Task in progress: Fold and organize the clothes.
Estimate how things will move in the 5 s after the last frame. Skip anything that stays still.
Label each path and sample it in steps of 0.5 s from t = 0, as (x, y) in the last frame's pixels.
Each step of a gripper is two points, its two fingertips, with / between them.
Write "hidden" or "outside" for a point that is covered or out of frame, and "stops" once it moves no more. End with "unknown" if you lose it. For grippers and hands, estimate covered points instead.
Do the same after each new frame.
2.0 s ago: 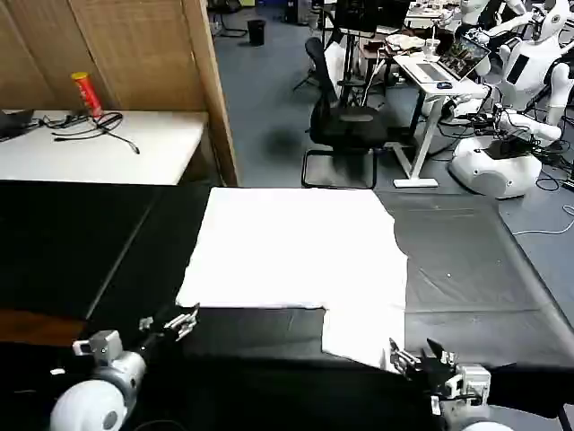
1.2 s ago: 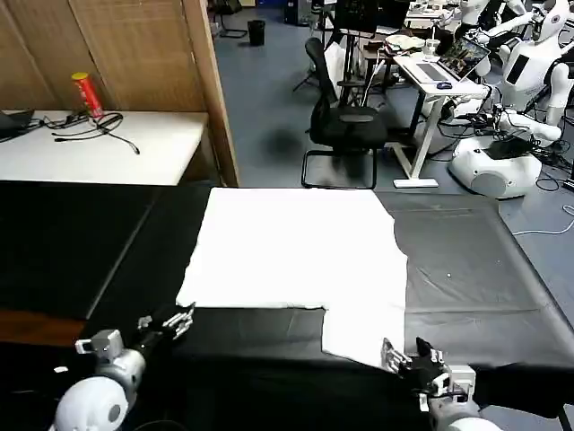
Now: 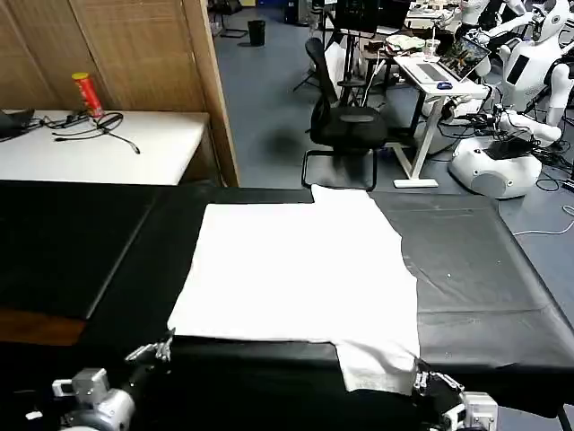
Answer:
white T-shirt: (305, 277) (302, 263) (301, 250) (302, 250) (303, 249) (303, 249) (303, 249) (303, 255) (302, 272) (301, 277) (300, 280)
robot's left gripper: (178, 328)/(178, 328) (181, 293)/(181, 293) (188, 275)/(188, 275) (193, 270)/(193, 270) (178, 266)/(208, 266) (178, 283)/(207, 281) (184, 294)/(201, 293) (189, 298)/(189, 298) (174, 317)/(174, 317) (148, 332)/(182, 337) (142, 305)/(178, 305)
robot's right gripper: (413, 344)/(413, 344) (404, 291)/(404, 291) (399, 252)/(399, 252) (391, 241)/(391, 241) (386, 256)/(414, 253) (397, 278)/(423, 276) (401, 286)/(414, 286) (410, 297)/(411, 296) (415, 325)/(416, 325) (397, 336)/(430, 332) (398, 284)/(433, 280)

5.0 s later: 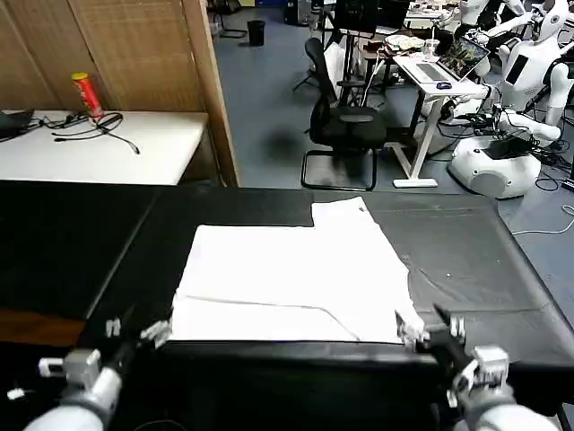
white T-shirt: (300, 280) (300, 280) (300, 280) (300, 280) (298, 279) (297, 277) (295, 276) (296, 284) (296, 291) stops
robot's left gripper: (142, 305)/(178, 305) (171, 230)/(199, 228) (188, 212)/(214, 210) (190, 226)/(214, 224) (205, 226)/(208, 226) (202, 220)/(204, 220) (195, 226)/(196, 226) (189, 257)/(190, 257) (189, 281)/(193, 282) (168, 274)/(198, 283) (180, 258)/(208, 256)
robot's right gripper: (398, 284)/(433, 280) (385, 209)/(413, 207) (366, 204)/(391, 202) (361, 213)/(385, 212) (369, 215)/(371, 215) (374, 199)/(376, 199) (389, 213)/(390, 213) (393, 251)/(394, 251) (391, 270)/(393, 269) (387, 264)/(415, 255) (385, 235)/(412, 233)

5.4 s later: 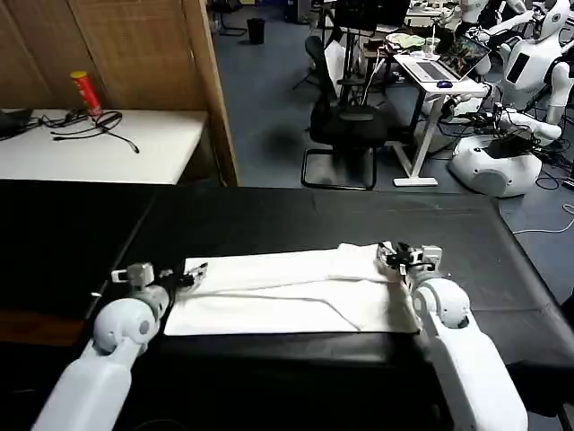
white T-shirt: (294, 292) (292, 291) (291, 290) (290, 290) (290, 290) (281, 290) (233, 285) (241, 284) (255, 286) (267, 288) (268, 288)
robot's left gripper: (193, 264)/(209, 262) (199, 260)/(199, 260) (178, 258)/(205, 259) (171, 262)/(199, 262) (181, 281)/(197, 280) (192, 284)/(192, 284) (126, 254)/(126, 254) (198, 255)/(198, 255) (293, 264)/(293, 264) (297, 265)/(326, 269) (291, 246)/(322, 250)
robot's right gripper: (384, 238)/(396, 239) (394, 242)/(395, 242) (382, 240)/(409, 240) (388, 244)/(418, 242) (383, 246)/(414, 243) (383, 244)/(415, 241) (389, 247)/(421, 245) (391, 253)/(424, 251) (396, 262)/(428, 260) (385, 263)/(417, 261) (345, 265)/(374, 259)

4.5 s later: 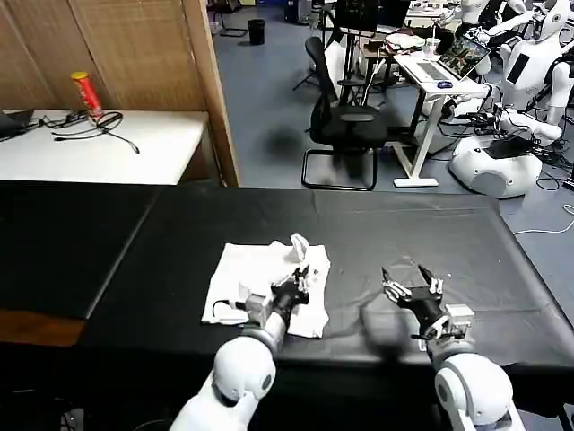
white T-shirt: (267, 288) (268, 288) (268, 288) (271, 289) (274, 291) (274, 291) (271, 290) (237, 284) (159, 266) (179, 264) (207, 284)
robot's left gripper: (297, 265)/(326, 269) (291, 246)/(322, 250) (218, 249)/(248, 253) (206, 253)/(237, 258) (208, 260)/(237, 262) (221, 271)/(241, 266) (231, 273)/(231, 273) (204, 255)/(204, 255) (124, 216)/(124, 216) (197, 230)/(230, 241) (270, 247)/(302, 260)
robot's right gripper: (385, 263)/(417, 261) (345, 265)/(374, 259) (310, 293)/(338, 285) (318, 300)/(318, 299) (315, 306)/(343, 300) (326, 287)/(357, 282) (328, 279)/(360, 274) (339, 274)/(370, 270) (340, 272)/(371, 269) (339, 278)/(370, 275) (309, 288)/(336, 286)

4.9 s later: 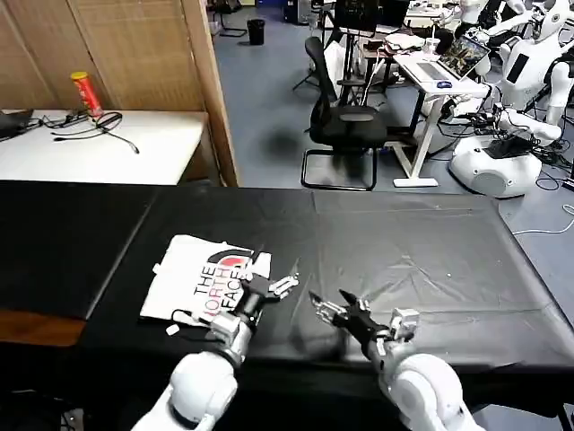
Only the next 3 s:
white T-shirt: (207, 284) (207, 284) (210, 284) (249, 284) (273, 285) stops
robot's left gripper: (273, 250)/(305, 262) (237, 237)/(269, 250) (207, 230)/(240, 241) (193, 233)/(226, 242) (196, 246)/(228, 251) (195, 269)/(227, 273) (175, 306)/(210, 309)
robot's right gripper: (316, 286)/(344, 285) (271, 287)/(297, 284) (264, 288)/(264, 288) (307, 280)/(307, 280) (333, 280)/(361, 274) (367, 274)/(400, 267) (387, 321)/(425, 316)

